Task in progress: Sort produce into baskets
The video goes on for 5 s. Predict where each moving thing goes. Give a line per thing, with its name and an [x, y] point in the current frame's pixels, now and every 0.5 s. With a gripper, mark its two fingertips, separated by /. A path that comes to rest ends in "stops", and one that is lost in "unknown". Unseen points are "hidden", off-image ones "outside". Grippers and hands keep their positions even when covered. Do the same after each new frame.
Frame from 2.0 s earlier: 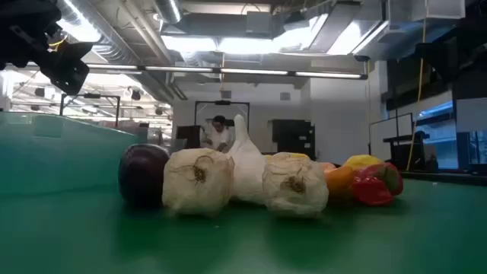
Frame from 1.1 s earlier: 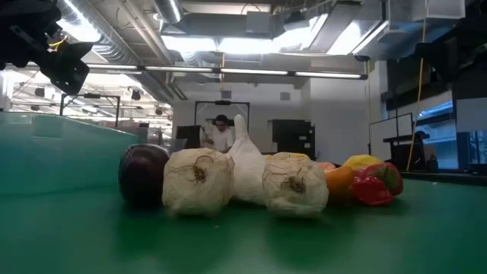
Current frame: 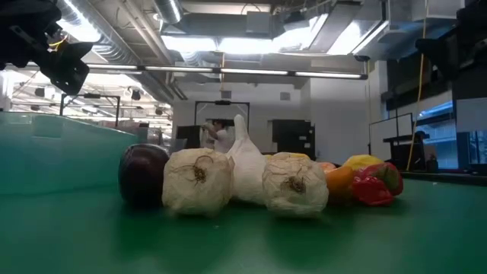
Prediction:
robot's left gripper: [87, 45]/[49, 9] [115, 35]/[97, 4] [121, 8]/outside [197, 9]/outside [220, 117]/[235, 109] [225, 147]/[245, 142] [216, 151]/[238, 148] [220, 164]/[243, 163] [221, 174]/[241, 174] [228, 158]/[243, 157] [182, 101]/[193, 101]
robot's right gripper: [470, 27]/[426, 54] [456, 26]/[419, 56] [438, 33]/[412, 61] [419, 50]/[405, 73] [411, 60]/[403, 80] [410, 61]/[403, 82] stops

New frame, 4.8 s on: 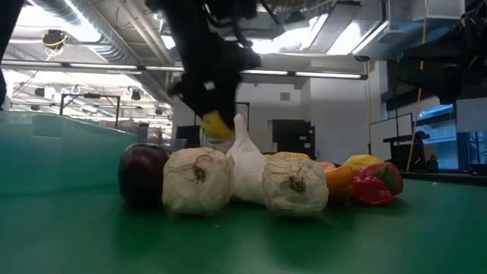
yellow lemon: [218, 125] [145, 73] [52, 35] hidden hidden hidden hidden hidden hidden hidden hidden
robot's left gripper: [216, 129]/[230, 127] [138, 75]/[149, 74] [43, 44]/[53, 38] outside outside outside outside [177, 42]/[177, 28] [223, 86]/[209, 86] [214, 158]/[195, 162] [216, 162]/[195, 168]

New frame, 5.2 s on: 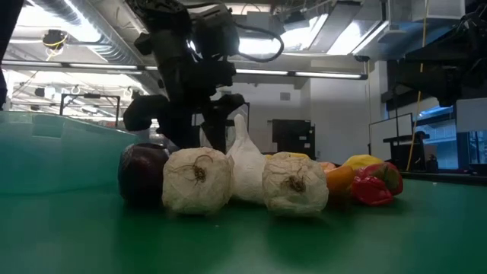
small dark vegetable: hidden hidden hidden hidden [176, 59] [115, 72] [89, 107] hidden hidden hidden hidden
robot's left gripper: [223, 159]/[203, 165] [221, 180]/[199, 186] [217, 182]/[207, 184] [242, 118]/[246, 119] [165, 69]/[175, 67] [103, 82]/[117, 82] [75, 116]/[90, 117] [78, 128]/[92, 129] [90, 129]/[105, 129] [94, 123]/[118, 123] [194, 34]/[191, 11]
robot's right gripper: [412, 68]/[404, 88] [412, 68]/[404, 88] [412, 68]/[404, 88] [412, 68]/[404, 88] [413, 66]/[404, 87] [414, 66]/[404, 87] [414, 66]/[404, 87] [414, 66]/[404, 87] [418, 63]/[405, 85] stops

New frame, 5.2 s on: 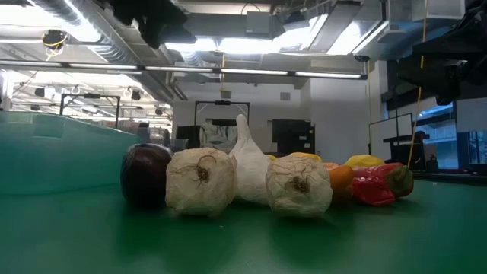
purple eggplant: [147, 175] [147, 175] [147, 175] [147, 175] [141, 176] [152, 170] [171, 163] [212, 103] [184, 52] [128, 59] [107, 76]
round garlic bulb: [201, 181] [201, 181] [201, 181] [201, 181] [198, 181] [208, 180] [222, 180] [205, 180] [205, 180] [212, 182] [214, 183]
white long-stemmed garlic: [247, 167] [247, 167] [247, 167] [247, 167] [247, 167] [247, 167] [247, 167] [262, 166] [266, 166] stops
robot's left gripper: [196, 43]/[185, 22] [199, 88]/[161, 83] [168, 109]/[106, 109] [166, 146]/[98, 153] [174, 159]/[105, 166] [169, 175]/[114, 181] [189, 164]/[149, 171] [257, 87]/[245, 97] [189, 45]/[198, 48] [136, 52]/[148, 55] [111, 73]/[125, 77]

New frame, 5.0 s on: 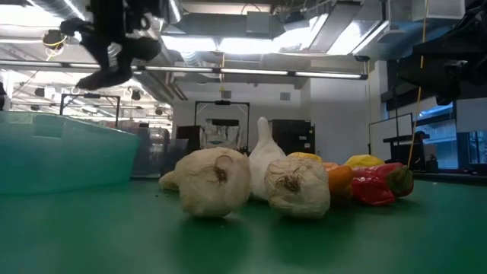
purple eggplant: [106, 78] [101, 106] hidden hidden hidden hidden hidden hidden hidden hidden hidden
robot's left gripper: [108, 75]/[123, 79] [102, 107]/[117, 110] [83, 130]/[100, 133] [85, 134]/[103, 138] [94, 137]/[112, 141] [130, 111]/[143, 113] [200, 56]/[202, 46] [214, 89]/[207, 84] [211, 134]/[193, 133] [213, 154]/[196, 156] [202, 175]/[179, 178]

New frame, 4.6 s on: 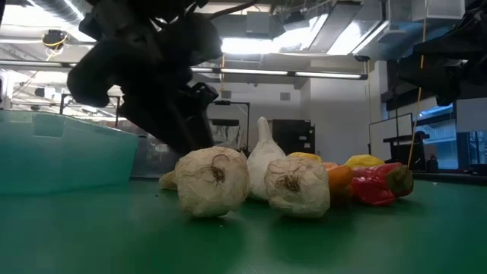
beige ginger root: [180, 180] [177, 180] [175, 180] [177, 151] [183, 102] [106, 97] [80, 96] [69, 95] hidden hidden hidden
robot's left gripper: [212, 154]/[193, 156] [202, 178]/[180, 181] [201, 179]/[181, 180] [211, 166]/[199, 166] [201, 104]/[195, 99] [125, 107]/[123, 104] [100, 105]/[105, 104] [92, 104]/[96, 104] [97, 106]/[104, 106] [246, 57]/[257, 44] [309, 82]/[329, 68]

